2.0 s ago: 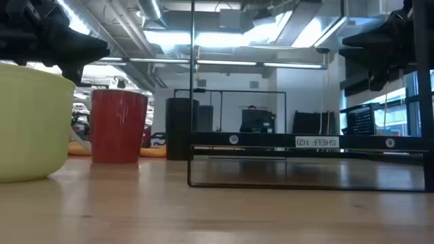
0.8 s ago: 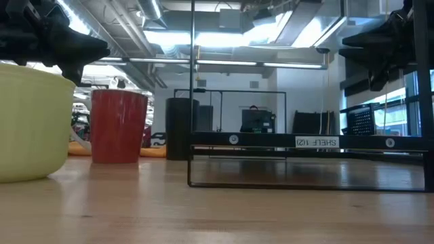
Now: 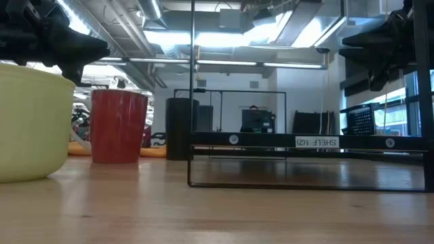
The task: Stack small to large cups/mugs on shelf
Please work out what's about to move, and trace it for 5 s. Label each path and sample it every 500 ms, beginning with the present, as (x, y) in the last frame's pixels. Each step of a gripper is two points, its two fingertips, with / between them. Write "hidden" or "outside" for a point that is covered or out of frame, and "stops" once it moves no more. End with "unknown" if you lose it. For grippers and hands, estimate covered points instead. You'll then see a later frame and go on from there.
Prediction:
robot's left gripper: (110, 53)/(108, 48) (110, 53)/(108, 48) (110, 53)/(108, 48) (110, 53)/(108, 48) (111, 45)/(108, 38) (111, 35)/(108, 26) outside outside outside outside (56, 1)/outside

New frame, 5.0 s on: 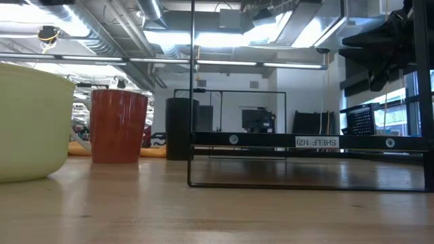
robot's left gripper: (56, 1)/outside (25, 36)/(21, 28) (18, 45)/(17, 38) (26, 59)/(29, 53) (5, 84)/(9, 82) (22, 95)/(27, 94) (35, 98)/(41, 97) (16, 97)/(21, 95) (24, 100)/(30, 100) outside/(4, 105) (7, 107)/(13, 106)

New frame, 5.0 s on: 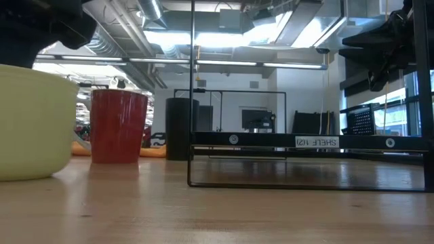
yellow mug: (32, 123) (42, 118) (80, 81) (118, 44) (167, 24) (219, 9) (256, 12) (271, 40) (281, 53) (291, 66) (301, 75)
robot's left gripper: (7, 107)/(13, 106) (35, 106)/(36, 106) (53, 100)/(54, 100) (105, 53)/(105, 53) outside outside (233, 21)/(233, 21) (256, 47)/(256, 47) (262, 71)/(262, 71) (268, 74)/(268, 74) (275, 84)/(275, 84)

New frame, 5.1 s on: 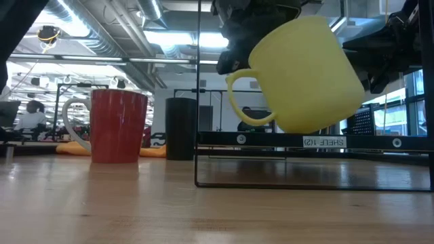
robot's left gripper: (275, 84)/(276, 84) (278, 79)/(280, 76) (278, 69)/(282, 64) (278, 69)/(282, 64) (278, 60)/(282, 54) (258, 31)/(261, 25) (242, 20)/(245, 15) (244, 17)/(247, 12) (268, 2)/outside (271, 5)/outside (269, 8)/(273, 2)

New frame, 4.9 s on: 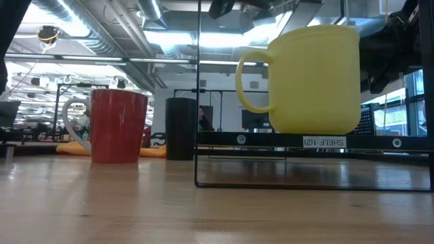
robot's left gripper: (269, 8)/(273, 2) (268, 10)/(271, 4) (265, 18)/(269, 12) (247, 35)/(250, 30) (249, 38)/(251, 33) (250, 36)/(251, 31) (253, 29)/(254, 24) stops
robot's right gripper: (346, 41)/(343, 50) (345, 32)/(342, 40) outside outside outside/(384, 2) outside outside outside outside outside outside

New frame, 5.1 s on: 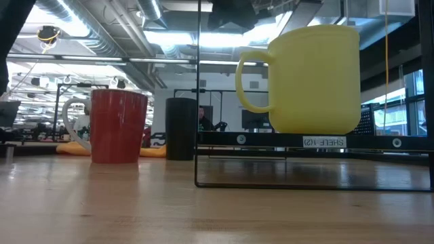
black and white patterned mug: hidden hidden hidden hidden hidden hidden (424, 112) (391, 92) (344, 73) hidden (286, 87)
robot's left gripper: (253, 28)/(255, 24) (252, 31)/(254, 27) (250, 34)/(251, 30) (249, 34)/(251, 31) (249, 34)/(250, 31) (249, 34)/(251, 31) (241, 40)/(243, 37) (235, 39)/(236, 35) (229, 4)/(231, 0) (205, 27)/(206, 24) (180, 34)/(182, 31)
robot's right gripper: outside outside outside outside outside outside outside (422, 72)/(423, 73) (344, 74)/(345, 75) (301, 62)/(303, 63) (302, 68)/(304, 70)

